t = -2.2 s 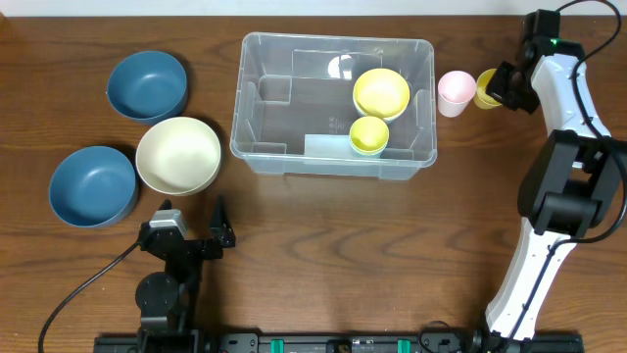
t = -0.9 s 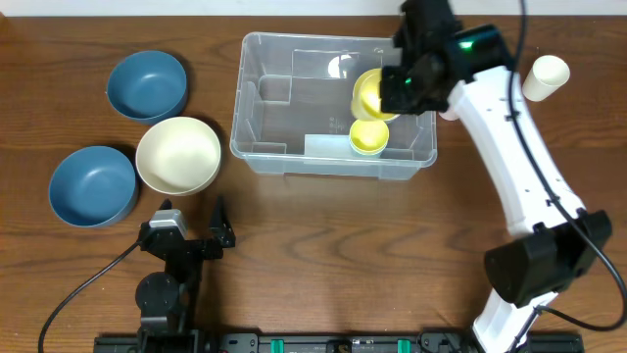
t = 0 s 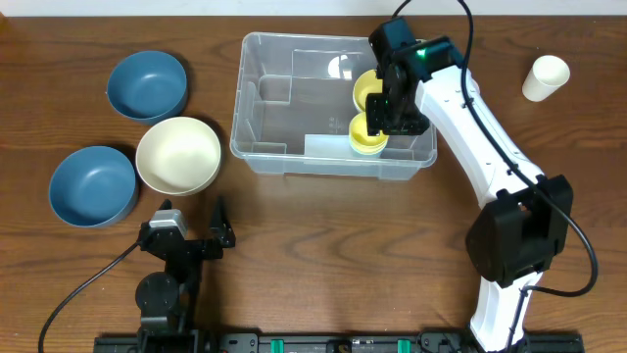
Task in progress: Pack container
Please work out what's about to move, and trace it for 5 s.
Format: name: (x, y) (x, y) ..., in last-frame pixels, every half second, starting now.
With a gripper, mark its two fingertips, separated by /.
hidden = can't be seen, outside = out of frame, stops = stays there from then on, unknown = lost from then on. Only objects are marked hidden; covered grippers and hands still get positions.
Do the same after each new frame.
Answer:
pink cup: hidden (458, 97) (458, 97) (458, 99) (452, 99) (439, 89) (400, 107) (376, 126) (370, 129) stops
robot's right gripper: (372, 130)/(397, 130) (430, 74)/(461, 80) (474, 83)/(500, 93) (473, 101)/(478, 103) (483, 109)/(483, 109) (494, 77)/(494, 77) (412, 108)/(412, 108) (380, 123)/(414, 122) (442, 60)/(480, 70) (549, 63)/(579, 85) (550, 74)/(576, 95)

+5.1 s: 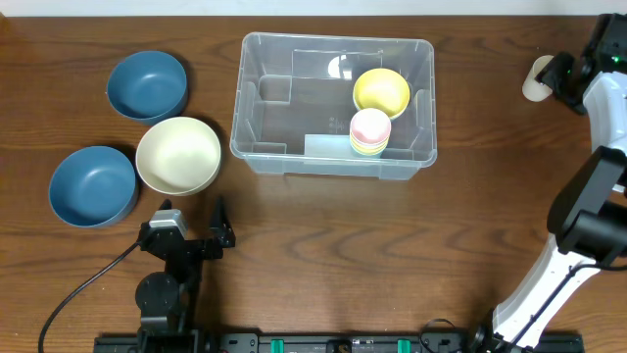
white cup: (542, 78) (543, 85) (521, 67) (416, 67) (377, 106) (376, 118) (366, 125) (368, 125) stops
robot's left gripper: (171, 202)/(219, 198) (171, 202)/(219, 198) (171, 202)/(219, 198) (171, 202)/(219, 198) (171, 202)/(219, 198) (171, 203)/(219, 198) (171, 202)/(219, 198) (171, 202)/(219, 198) (173, 203)/(221, 199) (142, 191)/(195, 176) (148, 135)/(198, 121)
robot's right gripper: (549, 76)/(574, 96) (560, 97)/(561, 98) (536, 76)/(536, 76) (428, 71)/(428, 71) (402, 106)/(402, 106) (398, 120)/(400, 121) (376, 115)/(426, 118) (491, 54)/(539, 77) (541, 53)/(587, 83) stops

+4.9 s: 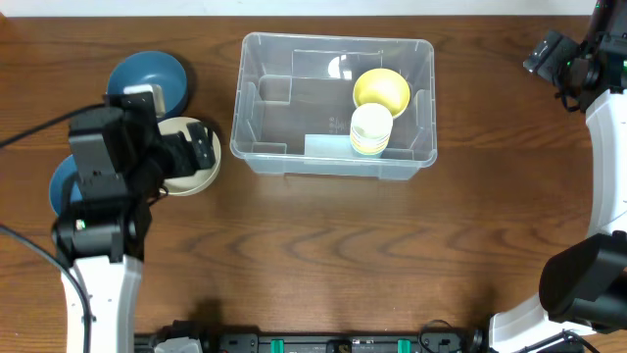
cream bowl: (178, 156) (178, 156) (178, 156) (182, 155) (185, 154) (179, 147) (217, 105) (266, 78) (314, 67) (318, 76) (314, 92)
robot's left gripper: (154, 134)/(206, 124) (144, 182)/(178, 153) (153, 208)/(174, 176) (168, 202)/(172, 194) (174, 200)/(175, 199) (154, 183)/(155, 183) (163, 138)/(163, 137) (259, 75)/(260, 75) (284, 74)/(285, 74) (276, 93)/(277, 93) (276, 108)/(277, 107)

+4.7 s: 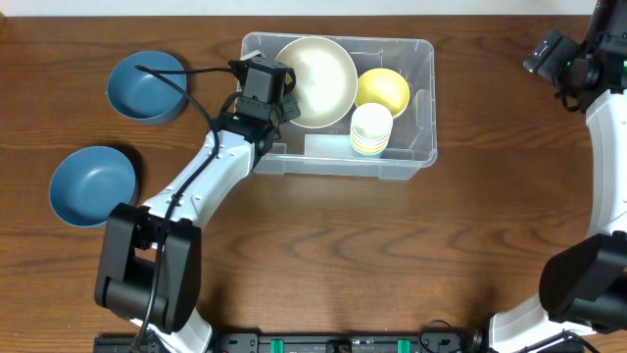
cream bowl: (315, 82) (313, 92) (313, 81) (313, 70) (315, 79) (317, 91) (316, 98) (315, 104) stops
robot's left gripper: (276, 97)/(277, 97) (275, 113)/(276, 113) (274, 74)/(275, 73) (266, 81)/(267, 80) (275, 96)/(276, 96) (276, 101)/(277, 101) (278, 111)/(279, 111) (271, 112)/(287, 109) (260, 81)/(278, 79) (144, 43)/(177, 34) (160, 64)/(190, 60)

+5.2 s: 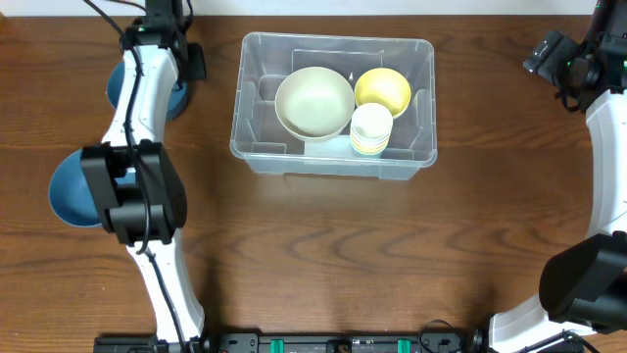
blue bowl: (147, 87) (142, 88) (139, 105) (118, 80) (235, 48) (294, 72) (310, 94) (315, 102) stops
robot's left gripper: (165, 76)/(193, 73) (175, 93)/(180, 92) (177, 100)/(178, 99) (158, 61)/(159, 61) (286, 54)/(287, 54) (335, 89)/(336, 89) (330, 94)/(348, 102) (282, 72)/(303, 77) (137, 113)/(160, 105) (121, 172)/(137, 157) (122, 172)/(142, 154)

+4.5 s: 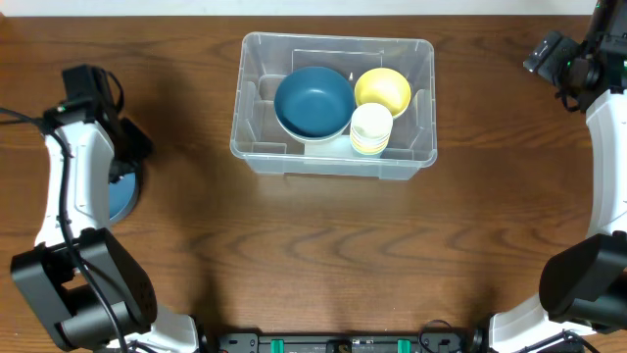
blue bowl: (93, 186) (93, 186) (96, 190) (108, 206) (116, 137) (251, 61) (281, 72) (306, 82) (311, 93) (313, 99) (313, 99)
robot's left gripper: (121, 172)/(137, 157) (122, 172)/(142, 154) (132, 184)/(150, 169) (143, 181)/(144, 180) (150, 109)/(150, 109) (293, 69)/(294, 69) (350, 100)/(351, 100) (334, 94)/(341, 96) (319, 93)/(345, 103) (251, 69)/(310, 79) (150, 117)/(229, 125)

